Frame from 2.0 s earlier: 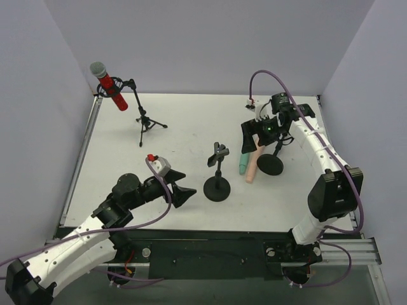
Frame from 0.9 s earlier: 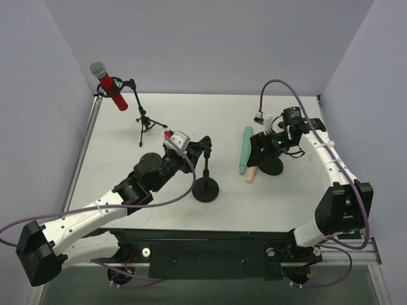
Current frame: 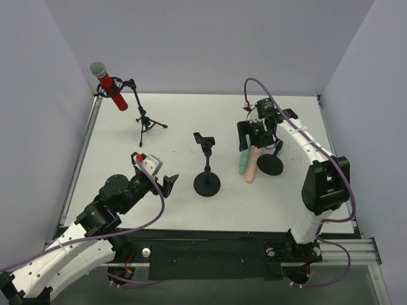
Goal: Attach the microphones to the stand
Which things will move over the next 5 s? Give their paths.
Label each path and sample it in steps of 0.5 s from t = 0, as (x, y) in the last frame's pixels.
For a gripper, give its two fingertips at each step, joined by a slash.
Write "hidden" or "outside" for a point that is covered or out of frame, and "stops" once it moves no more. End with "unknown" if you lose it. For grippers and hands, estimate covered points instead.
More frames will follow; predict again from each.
green microphone: (245, 149) (245, 149) (245, 149) (245, 149) (245, 149) (245, 149) (245, 149) (245, 149) (245, 149) (243, 150) (238, 136)
robot's left gripper: (159, 159)/(178, 174) (185, 168)/(197, 187) (200, 159)/(210, 175) (211, 159)/(214, 162) (215, 158)/(216, 158) (206, 150)/(221, 153) (197, 161)/(215, 170) (153, 153)/(172, 160) (149, 160)/(168, 168) (149, 160)/(168, 168) (147, 155)/(166, 161)
robot's right gripper: (241, 150)/(257, 147) (237, 150)/(252, 145) (240, 152)/(252, 147) (240, 152)/(251, 147) (240, 152)/(251, 147) (241, 151)/(253, 147) (242, 152)/(255, 148) (243, 145)/(255, 145) (239, 149)/(251, 148) (239, 153)/(246, 153) (233, 145)/(239, 144)

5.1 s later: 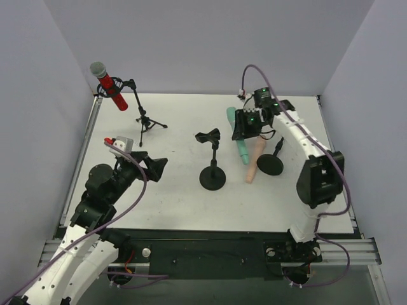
green microphone: (237, 134) (252, 121) (241, 136) (232, 138) (200, 140) (166, 168) (167, 170) (168, 164) (177, 134) (189, 125) (196, 129)
robot's left gripper: (147, 152)/(166, 158) (191, 113)/(199, 119) (231, 124)/(239, 133) (241, 125)/(245, 129) (195, 116)/(199, 123) (172, 161)/(179, 170) (170, 162)/(177, 170) (172, 156)/(179, 164) (176, 122)/(184, 129) (195, 112)/(201, 118) (201, 118)/(207, 125)
robot's right gripper: (234, 139)/(240, 138) (249, 130)/(253, 124) (237, 149)/(239, 143) (236, 151)/(238, 145) (245, 169)/(248, 145) (231, 157)/(231, 133) (213, 154)/(216, 130) (211, 148)/(212, 136) (213, 147)/(213, 139) stops

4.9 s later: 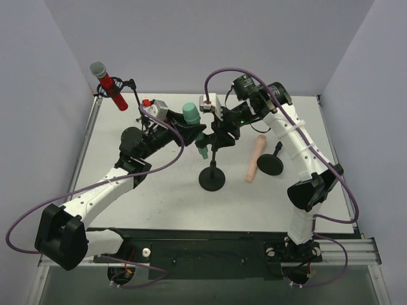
green microphone: (195, 128) (197, 132) (198, 135) (196, 136) (194, 137) (194, 137) (194, 137) (194, 137) (190, 136) (169, 128) (129, 116)
black round-base microphone stand: (212, 164) (212, 166) (212, 167) (212, 167) (212, 167) (212, 167) (212, 167) (212, 167) (209, 165) (190, 155) (153, 140)
robot's left gripper: (200, 118)/(206, 125) (203, 119)/(209, 126) (204, 124)/(209, 130) (201, 123)/(208, 131) (176, 130)/(189, 143) (193, 173)/(204, 186) (204, 172)/(214, 184) (211, 169)/(218, 177) (213, 171)/(216, 174) (190, 160)/(193, 162) (155, 145)/(159, 146)
robot's right gripper: (213, 147)/(213, 139) (213, 152)/(214, 142) (212, 151)/(212, 144) (216, 158)/(217, 139) (231, 176)/(232, 155) (229, 179)/(234, 159) (228, 175)/(234, 156) stops

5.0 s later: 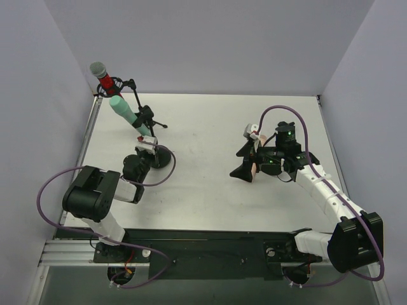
green microphone: (129, 116) (124, 116) (114, 121) (108, 126) stops
black round-base microphone stand: (154, 140) (147, 140) (140, 142) (137, 145) stops
black round-base microphone stand: (275, 151) (275, 151) (275, 151) (275, 151) (275, 151) (275, 151) (275, 151) (275, 151) (271, 148) (257, 141) (224, 153)
robot's left gripper: (156, 145)/(160, 146) (149, 144)/(153, 145) (140, 148)/(144, 148) (128, 149)/(143, 148) (123, 148)/(141, 144) (142, 137)/(159, 135) (146, 158)/(163, 160) (146, 159)/(163, 161) (145, 158)/(162, 160) (152, 155)/(168, 160) (162, 159)/(174, 168)
robot's right gripper: (230, 174)/(236, 154) (231, 173)/(237, 154) (231, 173)/(237, 153) (232, 172)/(239, 152) (241, 165)/(250, 146) (272, 144)/(292, 146) (286, 133)/(300, 142) (279, 137)/(287, 143) (282, 141)/(283, 143) (296, 119)/(299, 120) (211, 148)/(212, 146)

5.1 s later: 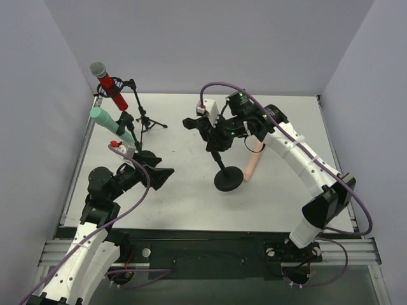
black round-base microphone stand: (217, 157) (204, 151) (204, 157) (207, 165) (210, 173) (211, 175) (211, 175) (212, 174) (210, 168) (212, 156) (212, 157)
robot's left gripper: (161, 159)/(173, 168) (155, 158)/(169, 167) (153, 157)/(168, 166) (154, 158)/(169, 167) (154, 158)/(169, 168) (178, 171)/(186, 183) (204, 169)/(213, 185) (215, 164)/(218, 170) (214, 158)/(215, 158) (209, 143)/(217, 144) (195, 149)/(215, 152)
robot's right gripper: (207, 148)/(208, 146) (193, 142)/(194, 140) (192, 149)/(194, 147) (202, 162)/(204, 156) (220, 175)/(225, 158) (243, 173)/(250, 158) (246, 181)/(251, 166) (246, 180)/(251, 165) (246, 180)/(251, 165) (247, 180)/(251, 165) (249, 176)/(256, 162)

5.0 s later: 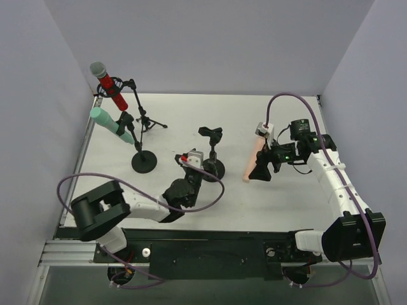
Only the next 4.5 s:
peach microphone: (254, 158) (254, 158) (254, 158) (255, 159) (256, 146) (257, 130) (249, 136) (243, 143) (209, 141) (184, 173)
robot's left gripper: (195, 149)/(215, 152) (178, 150)/(196, 158) (162, 166)/(180, 176) (158, 163)/(175, 171) (166, 161)/(181, 171) (199, 134)/(206, 140) (233, 134)/(242, 142) (246, 134)/(249, 137) (210, 131)/(213, 136) (181, 173)/(185, 182)
robot's right gripper: (249, 176)/(256, 162) (258, 153)/(277, 157) (252, 160)/(268, 163) (249, 165)/(261, 167) (255, 164)/(261, 165) (262, 143)/(268, 140) (248, 155)/(251, 149) (247, 161)/(248, 155) (251, 172)/(257, 147) (234, 154)/(236, 129)

